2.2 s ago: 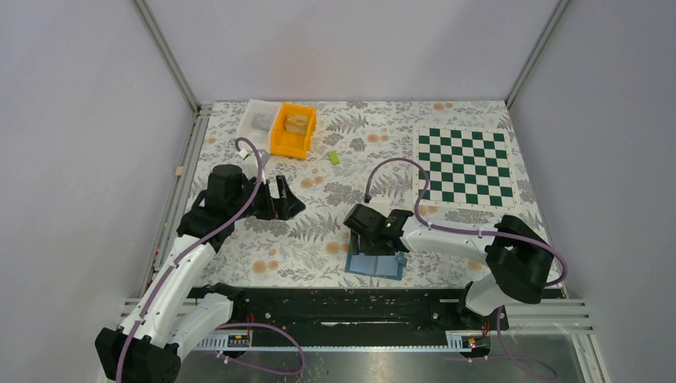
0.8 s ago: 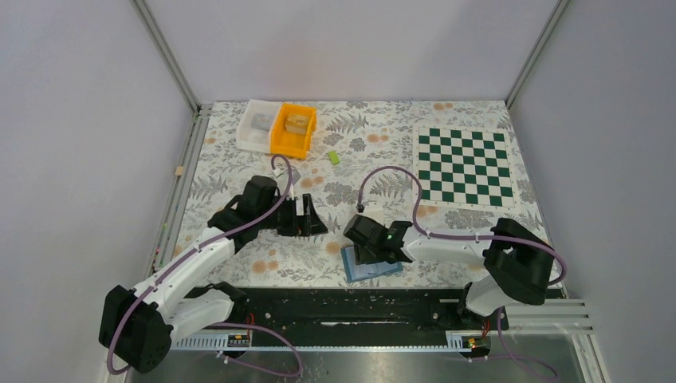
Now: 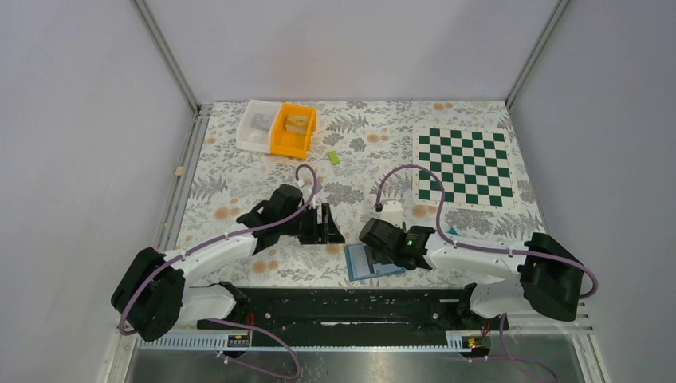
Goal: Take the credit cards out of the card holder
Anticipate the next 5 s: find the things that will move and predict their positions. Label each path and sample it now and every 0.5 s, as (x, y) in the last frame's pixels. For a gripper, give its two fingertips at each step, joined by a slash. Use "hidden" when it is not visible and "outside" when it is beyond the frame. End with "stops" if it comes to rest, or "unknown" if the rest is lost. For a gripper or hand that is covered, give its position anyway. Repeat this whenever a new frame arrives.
grey credit card with black stripe: (364, 259) (364, 259) (364, 259) (364, 259) (364, 259) (364, 259) (365, 259) (371, 258) (378, 257) (380, 254) (379, 246)
robot's left gripper: (330, 241)/(344, 240) (352, 254)/(359, 254) (357, 254)/(359, 254) (355, 257)/(356, 257) (355, 257)/(356, 257) (355, 257)/(356, 257) (355, 258)/(356, 258) (355, 257)/(356, 257) (353, 255)/(355, 256) (361, 239)/(370, 246) (366, 259)/(372, 278)
robot's right gripper: (373, 253)/(390, 251) (390, 252)/(405, 252) (371, 254)/(377, 254) (371, 258)/(376, 258) (369, 259)/(376, 259) (366, 258)/(372, 259) (372, 258)/(372, 258) (377, 257)/(377, 257) (387, 257)/(387, 257) (388, 253)/(388, 253) (386, 244)/(386, 244)

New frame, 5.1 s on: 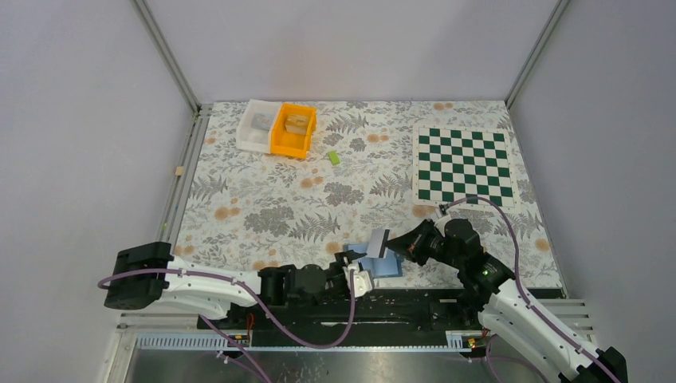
grey credit card with black stripe: (378, 243) (378, 243) (380, 252) (355, 227) (328, 201) (280, 160) (259, 128) (261, 121) stops
robot's left gripper: (367, 255)/(374, 275) (373, 249)/(379, 267) (376, 254)/(376, 254) (359, 229)/(359, 230) (331, 206)/(331, 206) (274, 158)/(275, 158) (254, 120)/(254, 120) (253, 115)/(253, 115) (255, 109)/(255, 109) (260, 113)/(260, 113) (259, 106)/(264, 102)
robot's right gripper: (386, 243)/(386, 243) (386, 243)/(386, 243) (386, 246)/(387, 248) (391, 241)/(397, 246) (388, 244)/(403, 248) (385, 246)/(402, 251) (381, 235)/(399, 240) (373, 225)/(394, 230) (369, 219)/(391, 225) (362, 211)/(385, 217) (358, 208)/(382, 214)

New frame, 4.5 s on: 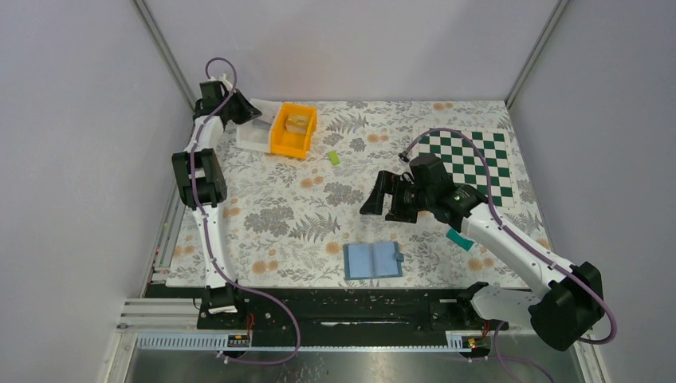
robot's left gripper: (260, 113)/(261, 112) (259, 105)/(264, 100) (259, 98)/(268, 92) (284, 95)/(295, 89) (296, 159)/(318, 158) (270, 199)/(296, 197) (260, 197)/(288, 195) (261, 199)/(289, 197) (262, 199)/(290, 197) (277, 207)/(300, 206) (283, 215)/(305, 214)
robot's right gripper: (361, 211)/(384, 216) (358, 208)/(381, 214) (356, 208)/(380, 214) (367, 211)/(391, 214) (362, 235)/(386, 238) (348, 261)/(372, 257) (349, 261)/(374, 256) (352, 263)/(372, 259) (354, 262)/(367, 259) (354, 260)/(365, 258) (371, 258)/(384, 257)

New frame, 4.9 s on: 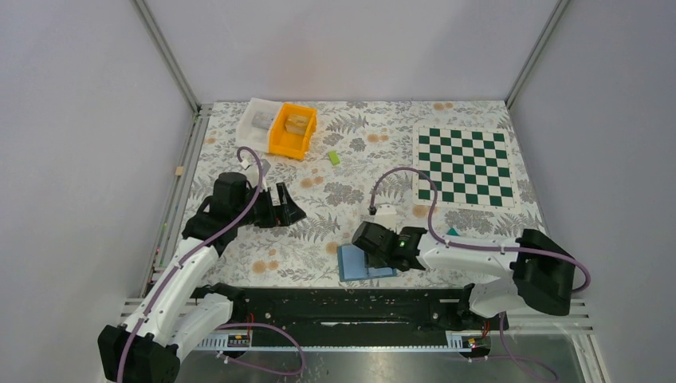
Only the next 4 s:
blue card holder: (367, 261) (367, 261) (367, 261) (366, 262) (367, 263) (377, 261) (390, 257) (396, 255) (396, 255)
robot's left gripper: (283, 215)/(305, 213) (282, 218)/(304, 217) (279, 218)/(302, 218) (279, 217)/(301, 218) (279, 217)/(301, 217) (282, 220)/(303, 219) (285, 217)/(306, 215) (271, 193)/(295, 201) (269, 195)/(293, 204)
robot's right gripper: (368, 258)/(381, 257) (379, 253)/(392, 252) (349, 258)/(369, 255) (343, 267)/(362, 262) (351, 266)/(358, 265) (363, 261)/(376, 260) (380, 251)/(403, 252) (416, 222)/(444, 221) (421, 224)/(449, 224)

